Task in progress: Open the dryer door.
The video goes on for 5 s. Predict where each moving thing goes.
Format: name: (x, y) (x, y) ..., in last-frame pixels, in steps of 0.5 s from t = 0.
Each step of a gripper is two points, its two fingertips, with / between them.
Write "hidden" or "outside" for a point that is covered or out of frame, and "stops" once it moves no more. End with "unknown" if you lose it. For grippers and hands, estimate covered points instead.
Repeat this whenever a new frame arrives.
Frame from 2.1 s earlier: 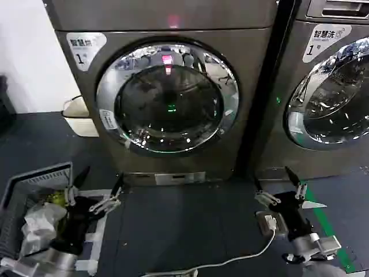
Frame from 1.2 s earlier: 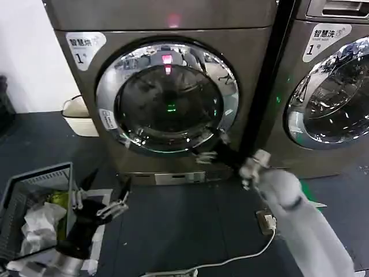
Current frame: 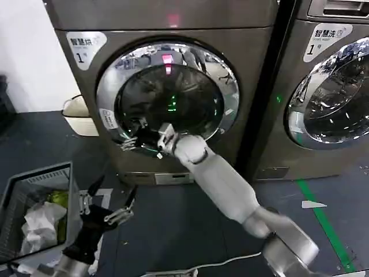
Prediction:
round chrome-rimmed glass dryer door: (167, 98) (167, 98) (167, 101) (166, 106) (165, 112) (167, 124) (183, 140) (212, 149) (241, 158) (271, 161) (304, 152)
left gripper: (104, 175)/(137, 185) (105, 175)/(138, 186) (94, 175)/(127, 185) (51, 169)/(84, 174) (21, 160)/(52, 163) (41, 146)/(69, 151) (80, 135)/(102, 144) (132, 144)/(151, 159) (183, 153)/(200, 174) (230, 157)/(245, 183) (268, 155)/(284, 183)
right gripper: (111, 140)/(129, 119) (103, 138)/(118, 118) (105, 151)/(120, 126) (109, 164)/(121, 138) (113, 178)/(123, 150) (125, 200)/(132, 167) (150, 228)/(152, 189) outside outside outside outside

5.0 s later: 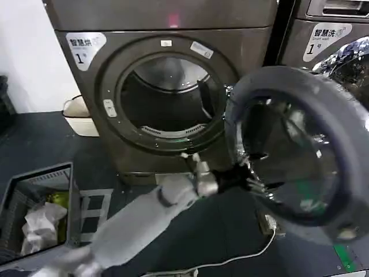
round chrome-rimmed glass dryer door: (304, 152) (308, 129) (307, 124) stops
left gripper: (268, 155)/(284, 183) (284, 139)/(302, 166) (288, 133)/(308, 157) (291, 130)/(312, 154) (294, 128)/(314, 155) (268, 137)/(285, 166) (224, 153)/(235, 184) (177, 168)/(183, 199) (125, 175)/(124, 205) (73, 183)/(65, 211) (53, 185)/(43, 213)

